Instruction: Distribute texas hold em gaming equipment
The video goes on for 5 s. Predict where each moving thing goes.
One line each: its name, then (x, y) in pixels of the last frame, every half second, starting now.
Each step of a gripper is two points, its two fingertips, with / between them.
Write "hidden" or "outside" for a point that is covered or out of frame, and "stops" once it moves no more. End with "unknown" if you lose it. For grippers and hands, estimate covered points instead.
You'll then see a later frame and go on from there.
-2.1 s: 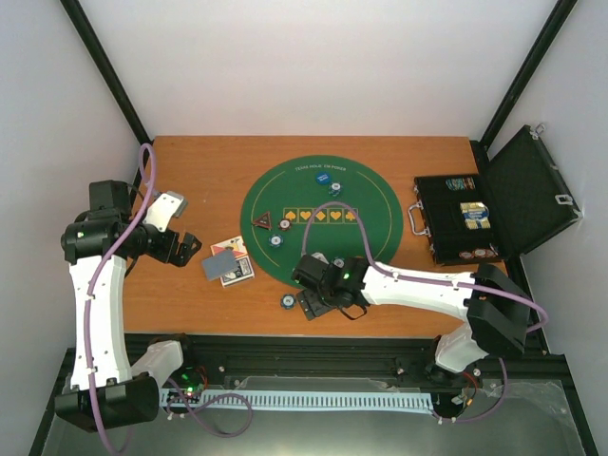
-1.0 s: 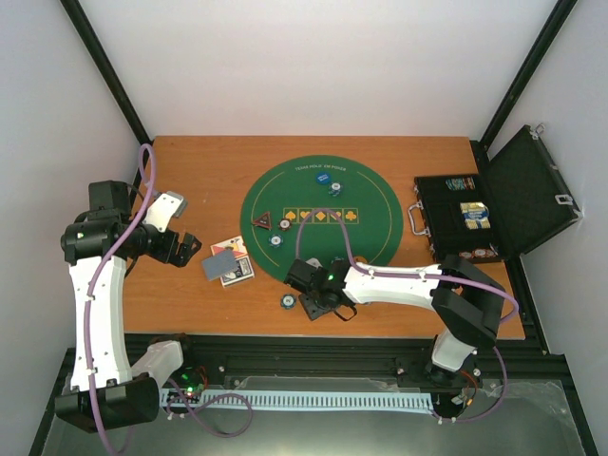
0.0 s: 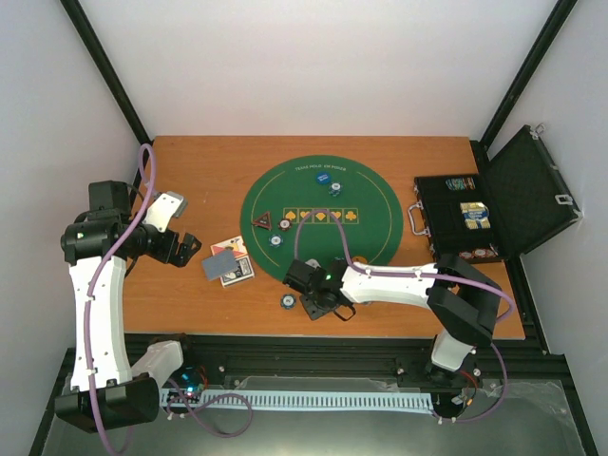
robot's right gripper: (313, 305)/(326, 298) (310, 273)/(323, 267) (329, 200)/(342, 198) (312, 194)/(324, 192) (312, 201)/(323, 199) (306, 203)/(323, 200) (300, 210)/(320, 204) (309, 275)/(335, 263) (304, 306)/(331, 293) (308, 311)/(330, 300) (311, 309)/(328, 300)

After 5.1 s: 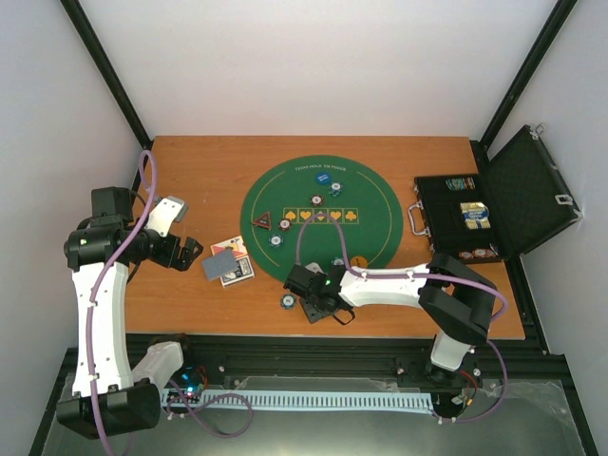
robot's right gripper: (311, 309)/(328, 300) (313, 307)/(326, 301) (310, 297)/(323, 290) (345, 251)/(359, 248) (346, 248)/(359, 245) (345, 249)/(358, 246) (344, 245)/(366, 240) (307, 281)/(332, 269) (313, 291)/(338, 279) (350, 290)/(377, 283) (358, 292)/(384, 287)

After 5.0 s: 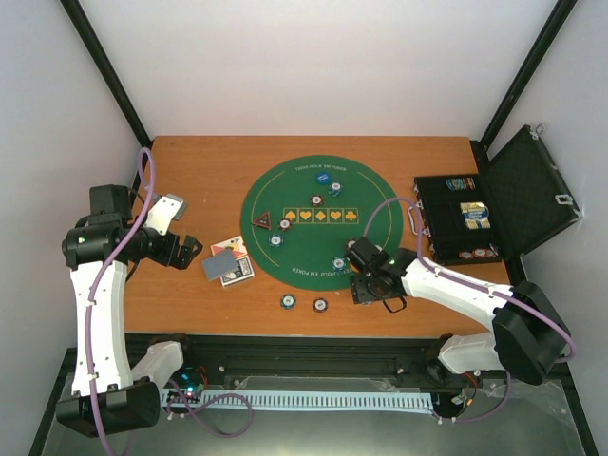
robot's right gripper: (357, 292)/(383, 288) (359, 290)/(375, 288) (360, 289)/(374, 287) (358, 282)/(372, 280) (328, 263)/(342, 260) (274, 253)/(287, 248) (266, 260)/(278, 255) (265, 260)/(279, 254) (269, 257)/(291, 248) (316, 278)/(347, 267) (353, 297)/(387, 291)

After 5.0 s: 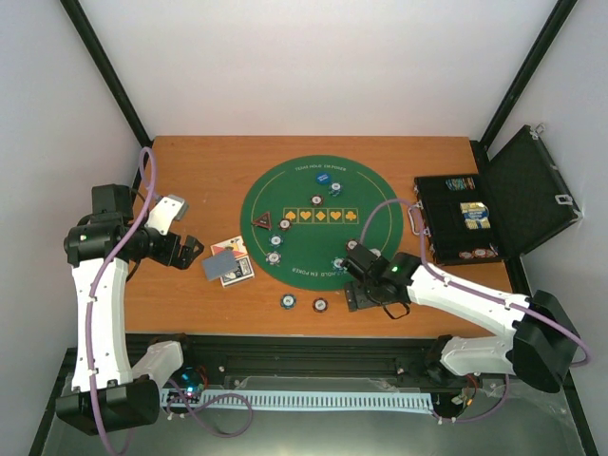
robot's right gripper: (352, 298)/(386, 291) (353, 295)/(382, 290) (357, 298)/(378, 295) (360, 296)/(375, 294) (361, 293)/(376, 291) (354, 231)/(369, 230) (351, 194)/(364, 194) (347, 190)/(359, 190) (343, 187)/(359, 188) (350, 184)/(374, 185) (345, 253)/(376, 250)

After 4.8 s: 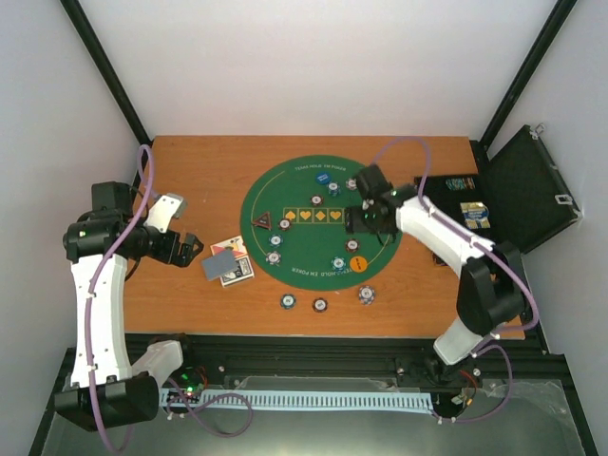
purple and white poker chip: (366, 294) (366, 294) hidden hidden hidden hidden hidden (373, 246) (373, 246) hidden hidden
robot's left gripper: (169, 235)/(202, 247) (169, 235)/(202, 249) (169, 235)/(203, 249) (170, 235)/(203, 248) (170, 235)/(203, 248) (172, 241)/(203, 257) (179, 260)/(202, 284) (189, 263)/(202, 294) (204, 252)/(212, 281) stops
robot's right gripper: (349, 226)/(379, 225) (347, 280)/(379, 277) (353, 295)/(379, 292) (358, 295)/(372, 294) (357, 282)/(372, 280) (369, 242)/(383, 243) (367, 247)/(381, 248) (359, 227)/(391, 230) (335, 237)/(368, 237) (329, 243)/(362, 242) (325, 246)/(358, 244)

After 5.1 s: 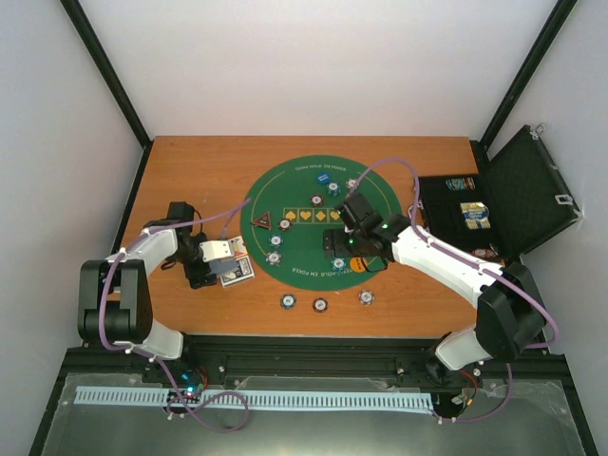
robot's left gripper: (208, 254)/(215, 283) (209, 252)/(216, 282) (210, 256)/(216, 281) (211, 259)/(215, 279) (210, 258)/(215, 278) (210, 256)/(214, 277) (217, 255)/(219, 277) (216, 256)/(219, 278) (218, 249)/(223, 285) (221, 257)/(224, 293) (222, 265)/(223, 294)
robot's right gripper: (324, 246)/(357, 245) (315, 249)/(347, 248) (290, 251)/(316, 252) (277, 250)/(299, 253) (264, 257)/(284, 261) (252, 253)/(268, 258) (235, 258)/(247, 265) (224, 261)/(231, 266) (226, 267)/(228, 269) (222, 274)/(225, 276) (222, 275)/(224, 276)

